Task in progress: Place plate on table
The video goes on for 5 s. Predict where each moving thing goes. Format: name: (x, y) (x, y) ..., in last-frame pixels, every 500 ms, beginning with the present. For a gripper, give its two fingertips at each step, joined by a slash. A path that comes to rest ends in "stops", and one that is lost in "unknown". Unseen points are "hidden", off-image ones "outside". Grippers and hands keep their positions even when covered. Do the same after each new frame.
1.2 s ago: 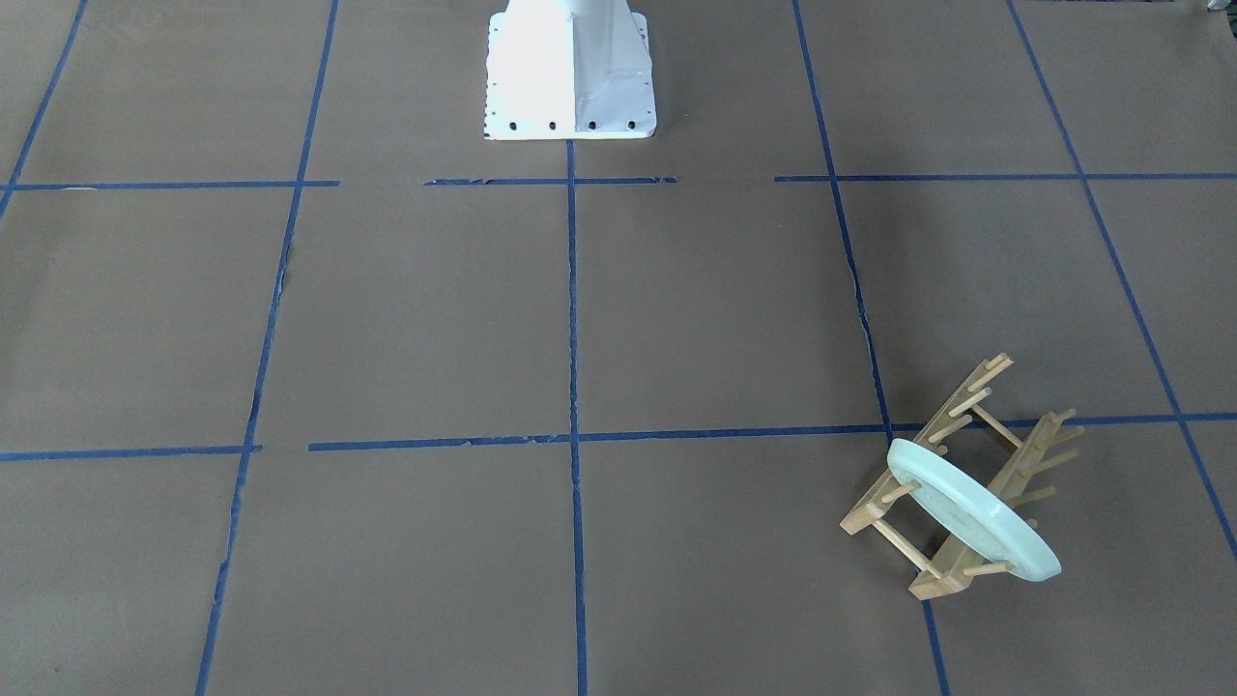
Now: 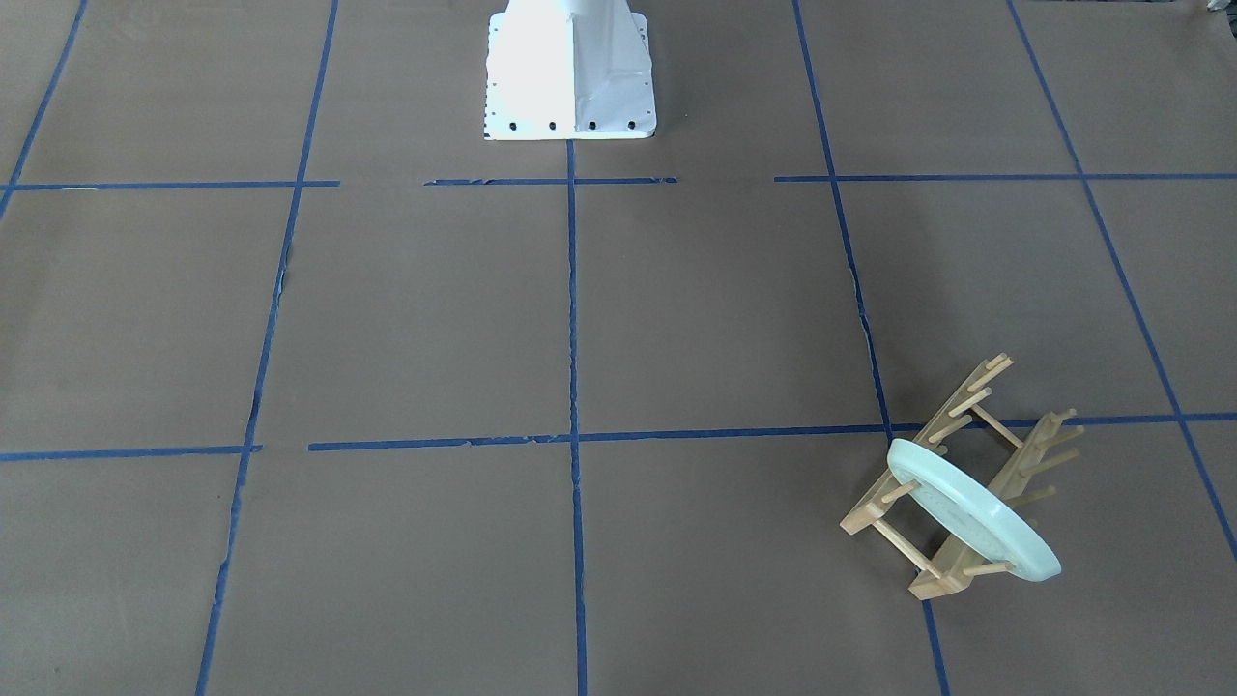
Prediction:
pale blue plate: (972, 508) (972, 508) (972, 508) (974, 509) (981, 512) (988, 514) (926, 476) (850, 431) (783, 388) (768, 353) (753, 318)
robot's left gripper: outside outside (1179, 425)/(1165, 438) (1046, 491)/(1067, 529) (1010, 516)/(1025, 552) (1017, 538)/(1019, 543) (1106, 519)/(1107, 520) (984, 470)/(985, 471) (747, 414)/(746, 415) (698, 340)/(696, 341) (689, 316)/(686, 319)

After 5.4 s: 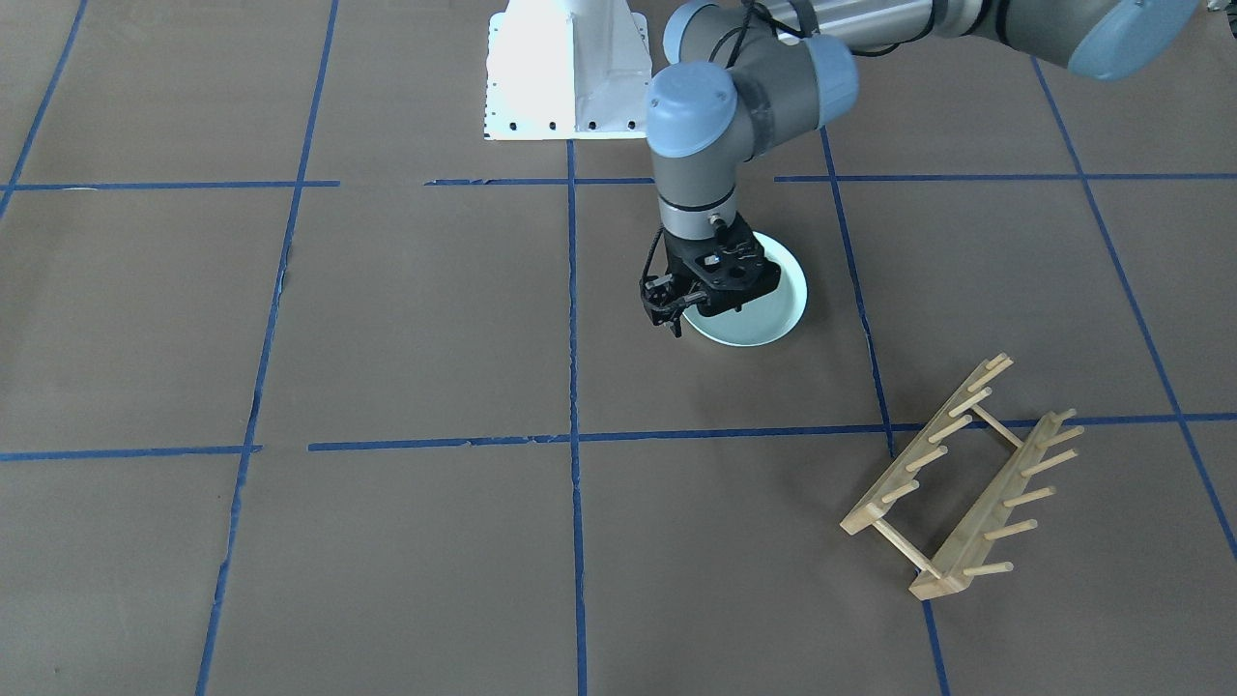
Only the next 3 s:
robot's left gripper: (731, 313)/(682, 333) (979, 354)/(894, 355) outside outside stops

